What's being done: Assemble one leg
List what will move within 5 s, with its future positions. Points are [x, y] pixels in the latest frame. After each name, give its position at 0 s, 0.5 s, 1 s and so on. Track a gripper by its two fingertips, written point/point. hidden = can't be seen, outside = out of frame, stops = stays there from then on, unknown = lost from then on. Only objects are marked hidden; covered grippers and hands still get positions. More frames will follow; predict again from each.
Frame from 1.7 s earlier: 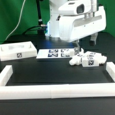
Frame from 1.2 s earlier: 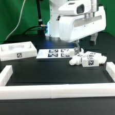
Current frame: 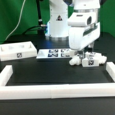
white table leg: [93, 61] [93, 61] [93, 61] [91, 57] [88, 52] [71, 50] [65, 52] [58, 54] [58, 55] stops
gripper: [83, 58]/[90, 53] [84, 63]/[90, 57] [85, 65]/[90, 60] [86, 64]/[89, 61] [78, 54]/[81, 51] [58, 50]/[61, 48] [58, 54]/[61, 51] [50, 57]/[54, 54] [50, 57]/[54, 54] [50, 52]/[62, 48] [64, 50]/[78, 47]

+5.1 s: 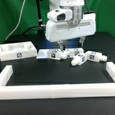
white table leg: [79, 59] [79, 59] [79, 59] [79, 59] [81, 59] [70, 59] [56, 58] [46, 65] [46, 66] stops
gripper: [64, 50]/[78, 47] [69, 51]/[85, 50] [73, 54]/[90, 53] [72, 58]/[88, 58] [76, 60]/[87, 60] [77, 59]/[84, 59] [57, 52]/[64, 51] [43, 67]/[50, 66] [41, 68]/[50, 67] [35, 68]/[52, 65] [18, 49]/[34, 46]

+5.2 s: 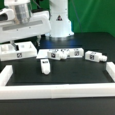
white square tabletop: [17, 51] [17, 51] [17, 51] [17, 51] [17, 51] [17, 51] [21, 50] [26, 49] [33, 44] [40, 39] [55, 43]
gripper: [19, 50]/[35, 46] [14, 49]/[30, 46] [3, 49]/[18, 47] outside/[14, 46] outside/[9, 49] outside/[9, 51] [3, 52]/[5, 52] [8, 50]/[9, 49] [15, 39]/[17, 39] [21, 40]/[22, 39] [33, 43]/[34, 42]

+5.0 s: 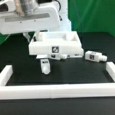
white square tabletop: [55, 43] [58, 46] [71, 57] [78, 64] [87, 72] [90, 75] stops
gripper: [33, 43]/[34, 42] [35, 44]/[36, 44] [51, 58]/[53, 57] [52, 59]/[54, 59] [61, 69]/[62, 69] [63, 75]/[64, 75] [56, 75]/[71, 75] [51, 60]/[71, 59] [43, 55]/[62, 54] [44, 54]/[63, 53] [44, 53]/[62, 51]

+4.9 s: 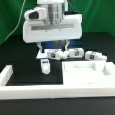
white table leg: [96, 57] [96, 57] [96, 57] [96, 57] [96, 57] [96, 57] [96, 57] [96, 56] [96, 56] [96, 56] [98, 55]
gripper: [44, 53]/[62, 51] [59, 50]/[76, 49] [68, 49]/[84, 48] [83, 48]/[97, 46] [85, 49]/[99, 46] [96, 50]/[106, 47] [94, 55]/[103, 52] [95, 60]/[102, 57] [97, 59]/[100, 58] [97, 59]/[100, 58] [101, 58]/[101, 56]

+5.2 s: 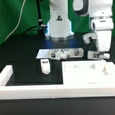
gripper: [102, 58]/[101, 56] [104, 58]/[99, 57] [105, 57]/[99, 56] [104, 57]/[98, 56] [108, 57]/[94, 56] [108, 55]/[94, 54] [112, 44]/[102, 43] [113, 47]/[110, 45] [108, 46]/[113, 44] [100, 46]/[114, 44] [95, 46]/[112, 45]

